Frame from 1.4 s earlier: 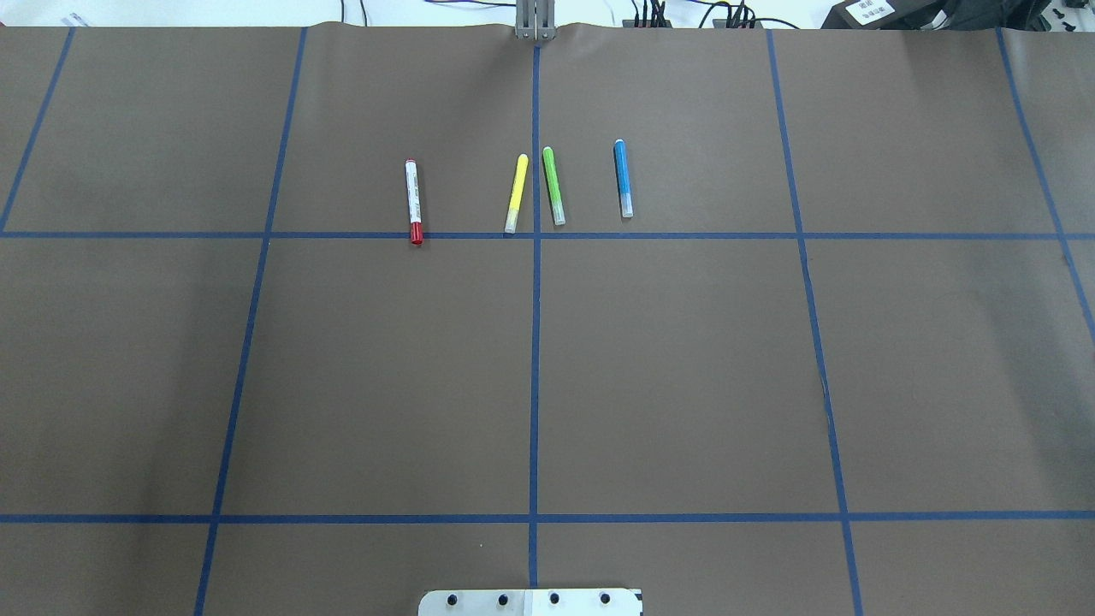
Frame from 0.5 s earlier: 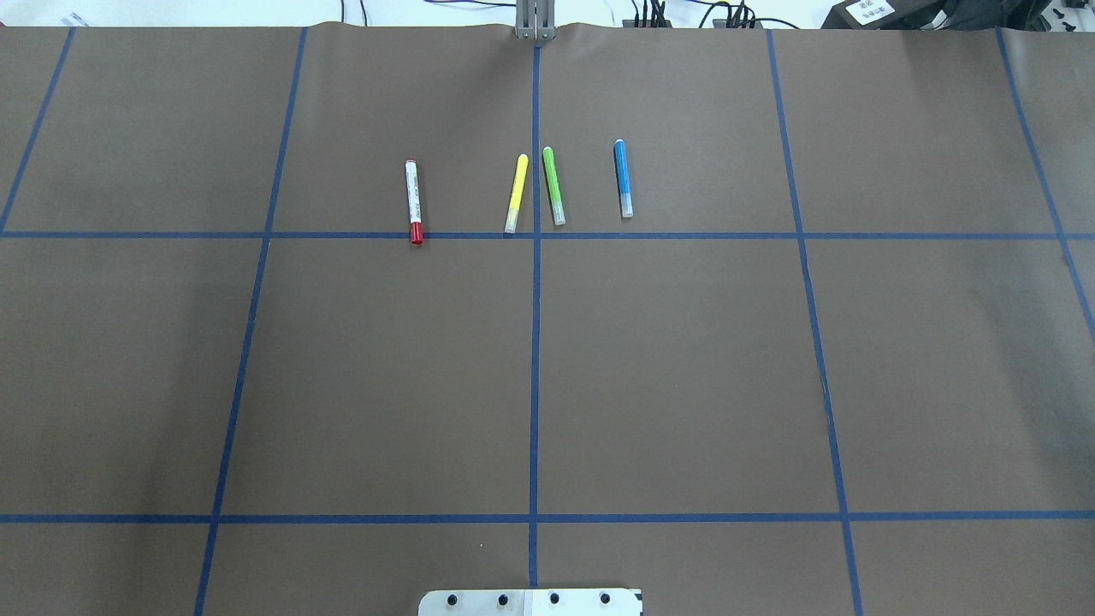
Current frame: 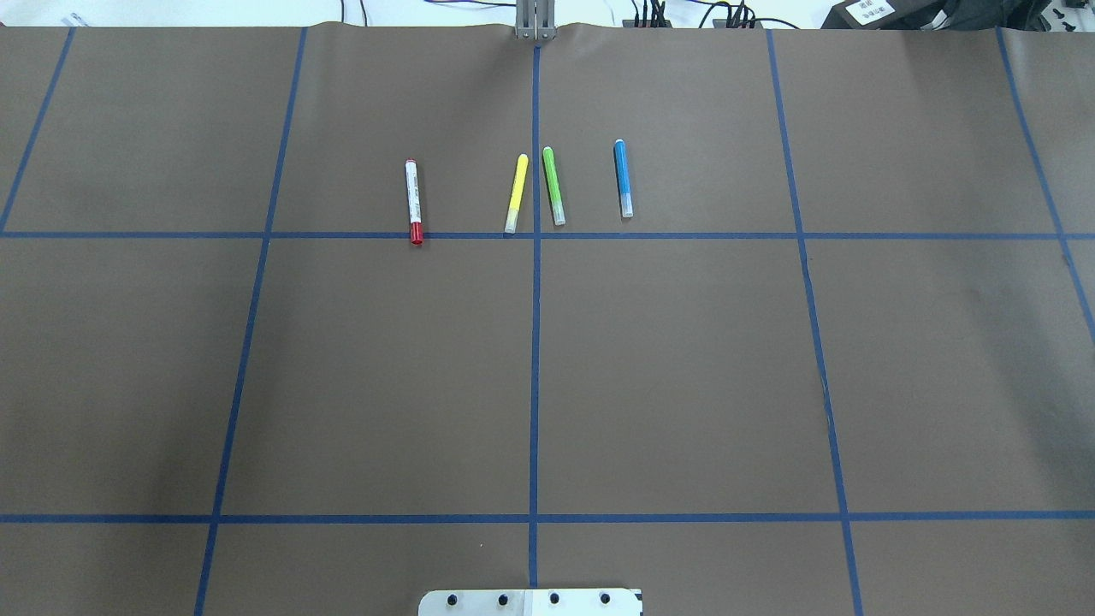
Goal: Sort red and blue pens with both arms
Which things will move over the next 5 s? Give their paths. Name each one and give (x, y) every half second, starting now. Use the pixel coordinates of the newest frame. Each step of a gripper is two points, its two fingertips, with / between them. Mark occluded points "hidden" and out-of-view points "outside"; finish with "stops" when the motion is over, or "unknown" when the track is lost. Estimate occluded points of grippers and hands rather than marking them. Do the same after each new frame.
robot's left gripper: outside outside (17, 118)/(86, 133) (203, 117)/(268, 125) (318, 147)/(381, 150) (364, 181)/(423, 181) (381, 193)/(438, 191) (388, 202)/(438, 199) (401, 213)/(440, 210) (405, 218)/(436, 216) (412, 219)/(426, 218)
robot's right gripper: outside (1075, 175)/outside (950, 161)/(1016, 155) (902, 169)/(965, 162) (867, 183)/(929, 177) (845, 190)/(905, 182) (823, 191)/(885, 187) (814, 189)/(876, 187) stops

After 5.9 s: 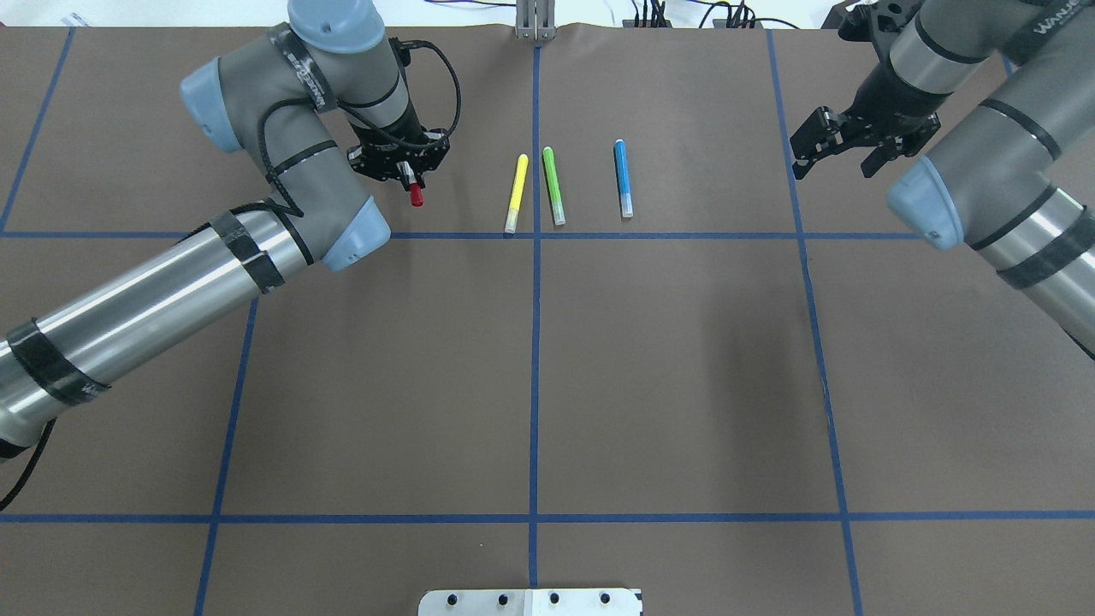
white marker with red cap: (404, 168) (336, 122) (292, 116) (284, 115) (284, 115) (284, 115) (283, 115) (281, 116) (281, 116) hidden hidden
blue pen: (623, 178) (623, 178) (623, 178) (623, 178) (623, 178) (623, 178) (623, 178) (626, 177) (637, 173) (698, 155) (759, 136)
robot's left gripper: (399, 165)/(409, 163) (347, 139)/(358, 136) (306, 132)/(317, 129) (298, 129)/(309, 126) (298, 129)/(309, 126) (298, 128)/(309, 126) (298, 129)/(309, 126) (295, 132)/(306, 129) (294, 131)/(305, 129) (234, 131)/(246, 130) (75, 128)/(89, 129)
robot's right gripper: (779, 162)/(841, 161) (712, 120)/(770, 115) (633, 137)/(691, 138) (596, 165)/(652, 167) (597, 184)/(647, 185) (604, 193)/(648, 194) (607, 194)/(645, 195) (618, 196)/(636, 197) (623, 189)/(633, 190) (655, 161)/(666, 160) (736, 151)/(748, 149)

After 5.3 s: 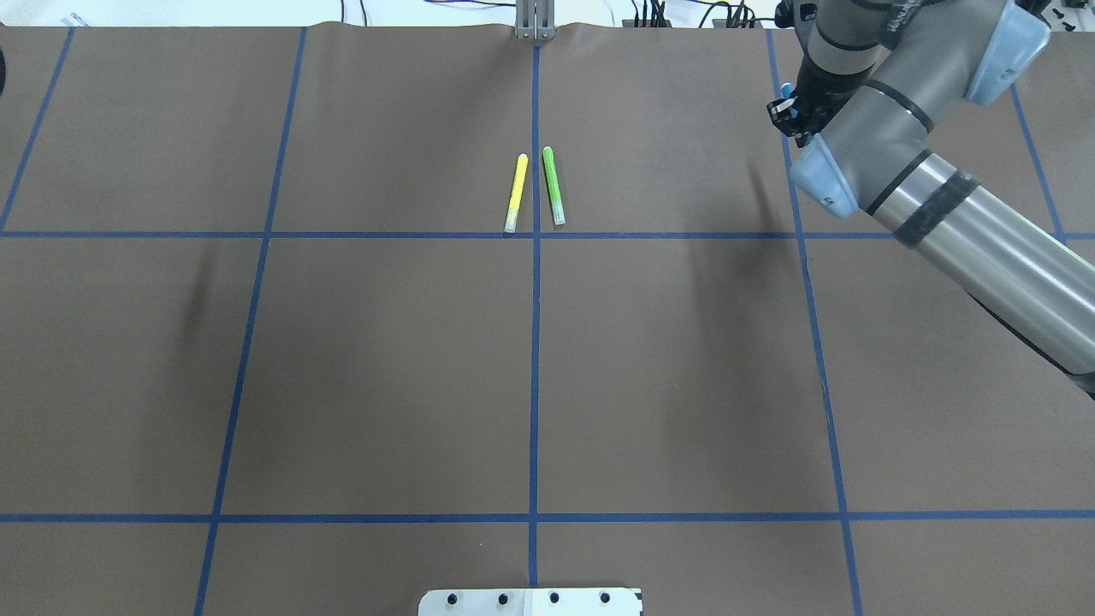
blue pen: (801, 123) (919, 126) (984, 155) (1000, 193) (1004, 203) (1007, 210) (1007, 218) (1005, 221) (1003, 224) (1005, 229) (1011, 234)
robot's right gripper: (798, 146)/(810, 143) (926, 146)/(939, 141) (999, 184)/(1011, 178) (1008, 219)/(1020, 214) (1012, 229)/(1023, 223) (1014, 237)/(1026, 232) (1014, 243)/(1026, 238) (1014, 245)/(1026, 240) (1008, 250)/(1020, 245) stops

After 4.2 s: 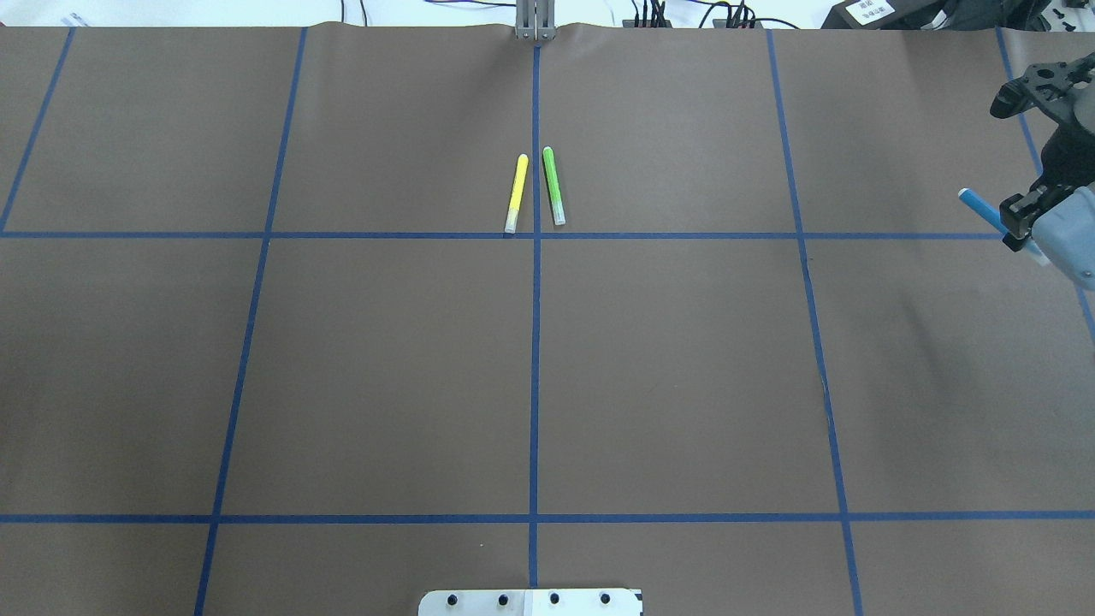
blue pen: (1003, 226) (1008, 231) (1020, 243) (1080, 299) hidden hidden hidden hidden hidden hidden hidden
robot's right gripper: (1008, 250)/(1019, 245) (1008, 251)/(1019, 246) (1019, 263)/(1031, 258) outside outside outside outside outside outside outside outside

